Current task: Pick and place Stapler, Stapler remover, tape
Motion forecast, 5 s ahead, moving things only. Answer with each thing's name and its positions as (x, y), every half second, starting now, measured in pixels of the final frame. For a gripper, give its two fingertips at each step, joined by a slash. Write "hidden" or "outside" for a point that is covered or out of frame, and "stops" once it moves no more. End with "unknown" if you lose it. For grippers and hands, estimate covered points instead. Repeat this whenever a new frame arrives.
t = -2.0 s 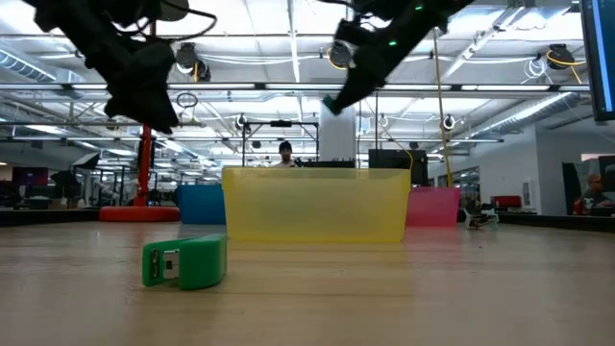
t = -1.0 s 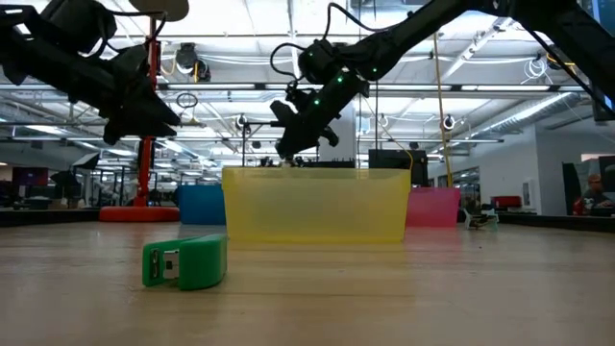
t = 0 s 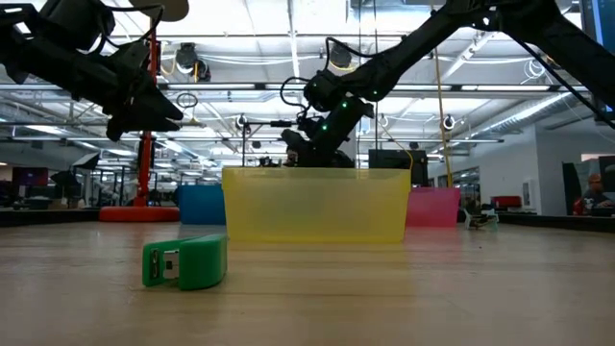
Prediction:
robot's left gripper: (180, 127)/(185, 116) (181, 127)/(185, 117) (181, 127)/(185, 117) (179, 127)/(184, 120) (179, 127)/(184, 119) (179, 127)/(185, 118) (196, 78)/(197, 62) (212, 37)/(213, 19) (235, 18)/outside (226, 35)/outside (176, 98)/(184, 68)
robot's right gripper: (295, 176)/(299, 177) (294, 177)/(302, 179) (308, 156)/(314, 158) (405, 120)/(414, 123) (473, 139)/(485, 136) (500, 151)/(518, 149) (498, 157)/(514, 162) (466, 137)/(477, 152) (455, 115)/(459, 130) (449, 105)/(450, 119) (448, 105)/(448, 121)

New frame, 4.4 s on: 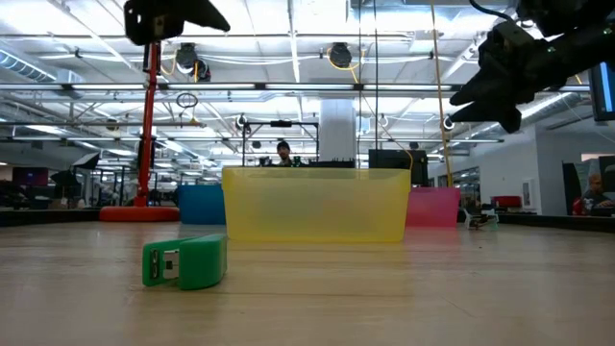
green stapler: (184, 261) (184, 261) (184, 261) (195, 262) (247, 266) (278, 268) (278, 268) (279, 269) (274, 270) (251, 268) (155, 249)
robot's left gripper: (230, 25)/outside (196, 84)/(203, 53) (184, 88)/(202, 50) (187, 97)/(225, 50) (169, 239)/(261, 178) (206, 280)/(303, 217) (208, 290)/(303, 231) (157, 306)/(260, 265) (162, 326)/(215, 306) (144, 331)/(196, 313) (88, 263)/(127, 258)

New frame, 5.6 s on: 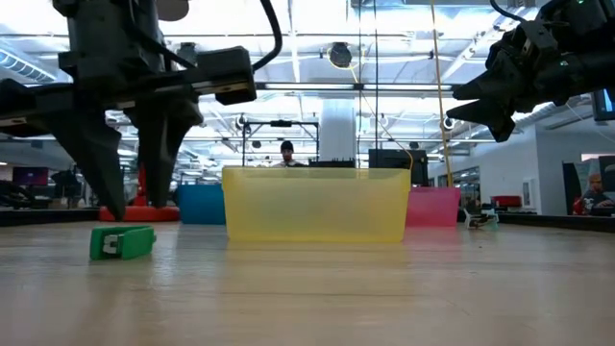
green stapler: (122, 242) (122, 242) (122, 242) (122, 242) (122, 242) (122, 242) (122, 242) (131, 220) (164, 155) hidden hidden
robot's left gripper: (118, 218)/(152, 211) (124, 214)/(159, 206) (103, 215)/(139, 209) (97, 215)/(133, 209) (102, 215)/(139, 209) (101, 217)/(181, 198) (106, 244)/(171, 231) (82, 272)/(108, 271) (194, 143)/(203, 139) (247, 131)/(252, 129) (258, 183)/(262, 182)

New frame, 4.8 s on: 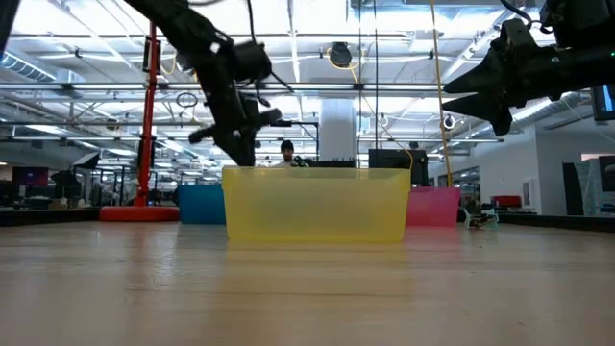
robot's left gripper: (248, 166)/(253, 165) (260, 198)/(264, 198) (257, 200)/(264, 200) (259, 200)/(268, 200) (270, 128)/(278, 122) (245, 74)/(251, 66) (210, 70)/(214, 60) (177, 65)/(177, 52) (156, 60)/(153, 46) (153, 67)/(150, 53) (153, 67)/(150, 53)
robot's right gripper: (442, 91)/(442, 106) (442, 91)/(442, 106) (442, 91)/(442, 106) (440, 62)/(439, 79) (434, 79)/(433, 91) (442, 94)/(444, 105) (451, 111)/(462, 121) (460, 146)/(475, 152) (474, 184)/(491, 188) (485, 204)/(503, 206) (480, 217)/(499, 220)

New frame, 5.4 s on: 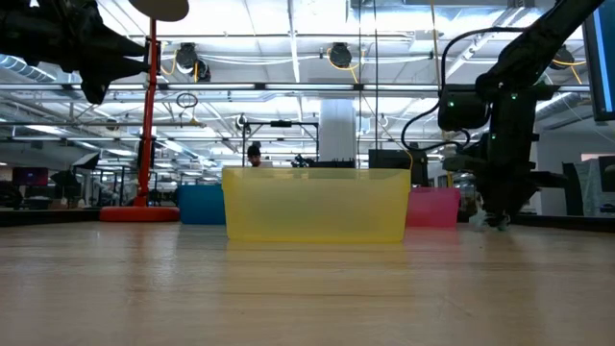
pale mint staple remover: (489, 220) (451, 154) (378, 85) (326, 117) hidden hidden hidden hidden hidden hidden hidden
robot's left gripper: (152, 67)/(149, 53) (152, 65)/(148, 51) (152, 65)/(148, 51) (151, 66)/(148, 50) (151, 66)/(148, 50) (151, 66)/(148, 51) (147, 57)/(140, 42) (148, 82)/(141, 69) (152, 76)/(142, 64) (151, 84)/(141, 72) (151, 84)/(141, 72)
robot's right gripper: (490, 230)/(496, 231) (474, 181)/(477, 184) (379, 96)/(380, 99) (326, 122)/(327, 124) (320, 194)/(321, 195) (329, 210)/(330, 209) (328, 177)/(331, 178) (358, 63)/(360, 67) (410, 60)/(411, 66) (450, 85)/(450, 92) (464, 122)/(462, 129)

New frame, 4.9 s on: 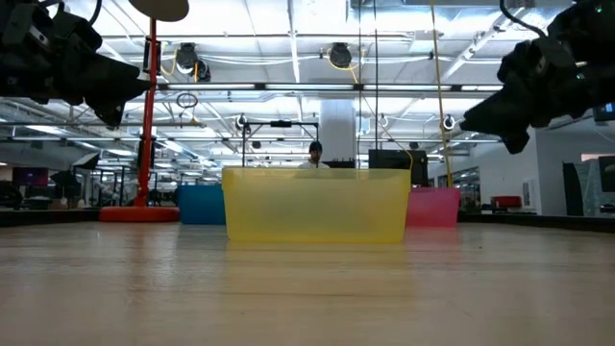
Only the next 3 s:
robot's right gripper: (462, 117)/(460, 124) (472, 158)/(470, 165) (471, 116)/(467, 119) (487, 114)/(480, 116) (488, 108)/(480, 109) (486, 95)/(479, 98) (487, 94)/(480, 96)

